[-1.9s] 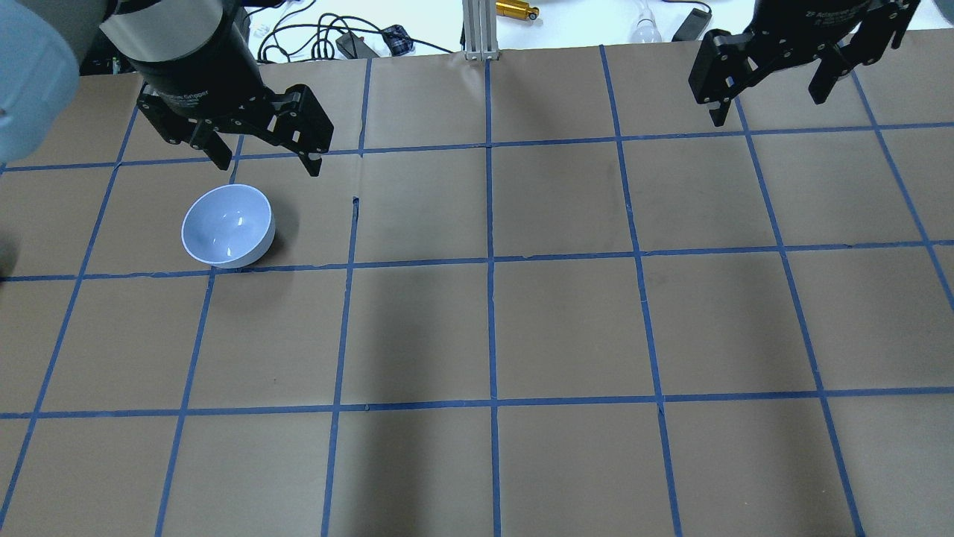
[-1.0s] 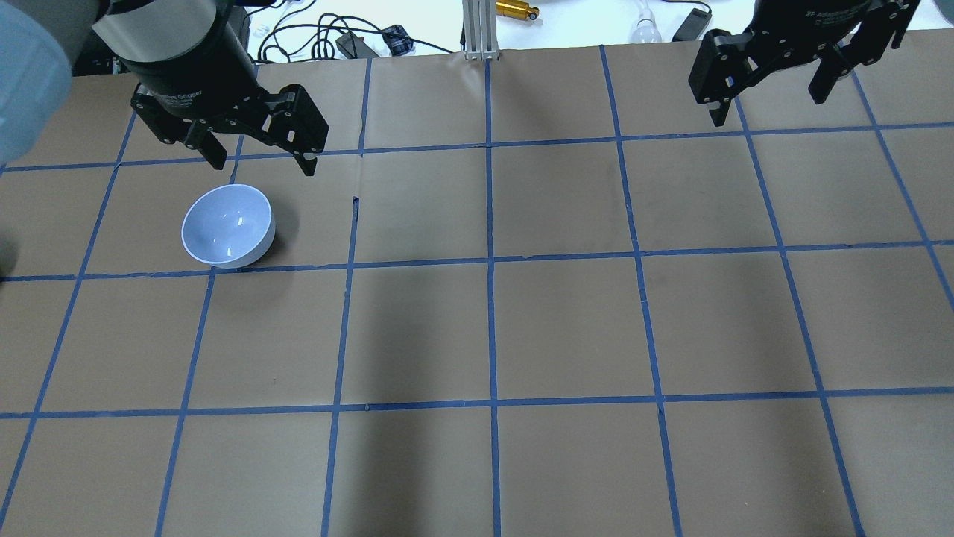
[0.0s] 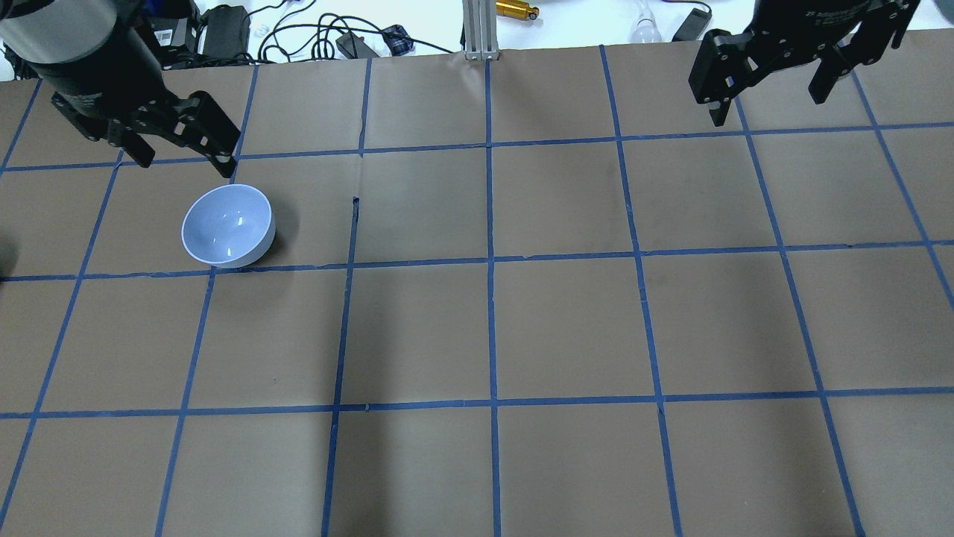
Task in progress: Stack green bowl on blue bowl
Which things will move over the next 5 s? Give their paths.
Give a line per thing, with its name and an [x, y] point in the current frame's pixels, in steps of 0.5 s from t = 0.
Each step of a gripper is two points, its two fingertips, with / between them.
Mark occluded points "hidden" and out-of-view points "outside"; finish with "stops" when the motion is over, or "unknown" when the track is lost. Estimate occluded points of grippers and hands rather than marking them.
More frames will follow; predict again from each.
robot's left gripper: [154, 164]/[228, 174] [79, 197]/[141, 212] outside/[33, 256] outside outside outside outside outside outside outside outside

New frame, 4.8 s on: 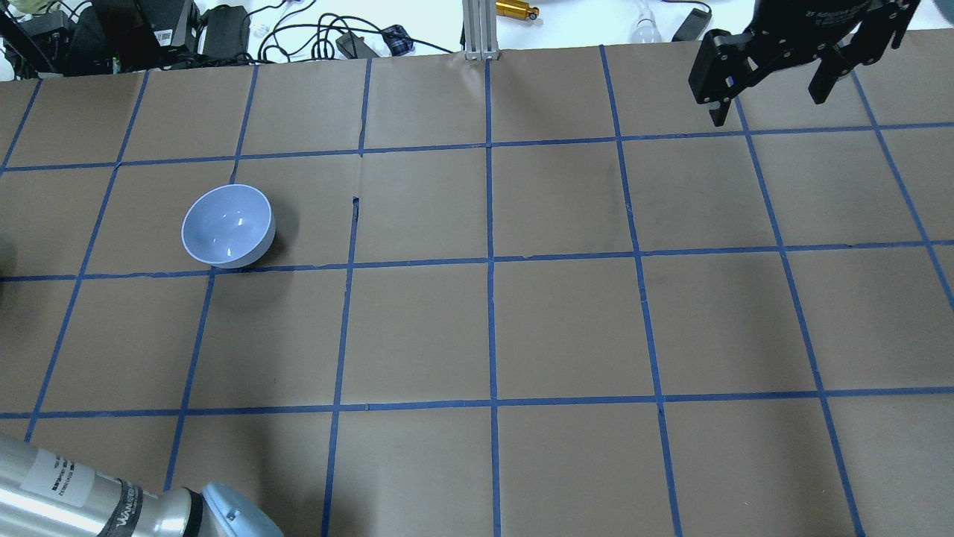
green bowl: hidden hidden hidden hidden hidden hidden hidden [49, 178] [112, 191] [174, 204] [203, 204]
robot's left gripper: outside outside outside outside outside outside outside [24, 221]/[22, 224] [112, 240]/[110, 243] [172, 259]/[170, 262] [191, 253]/[190, 256]

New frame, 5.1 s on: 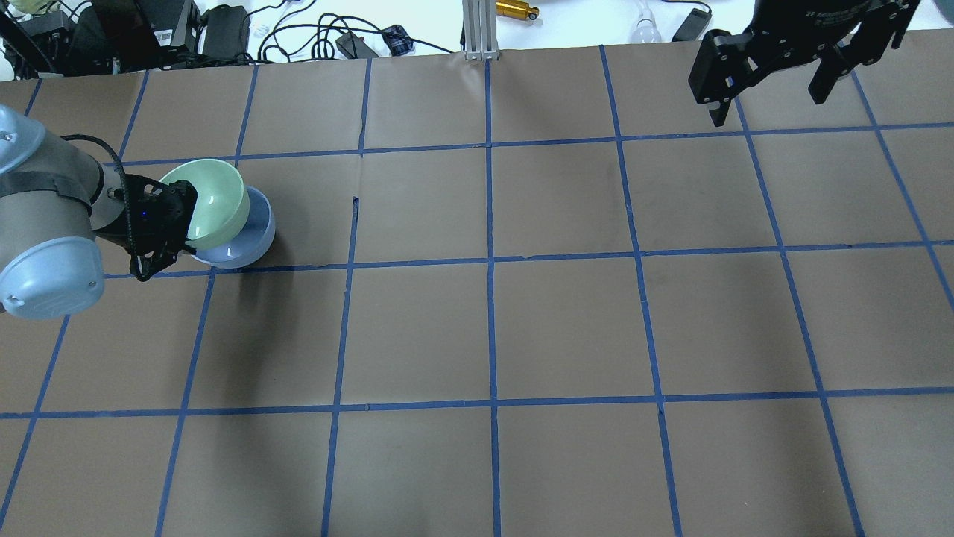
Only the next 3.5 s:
green bowl: [204, 203] [211, 208] [225, 222] stops
robot's left gripper: [192, 253]/[191, 256] [197, 255]/[197, 258] [199, 238]/[191, 272] [195, 190]/[190, 245] [212, 162]/[223, 215] [217, 161]/[254, 207] [204, 170]/[265, 197] [227, 189]/[300, 200]

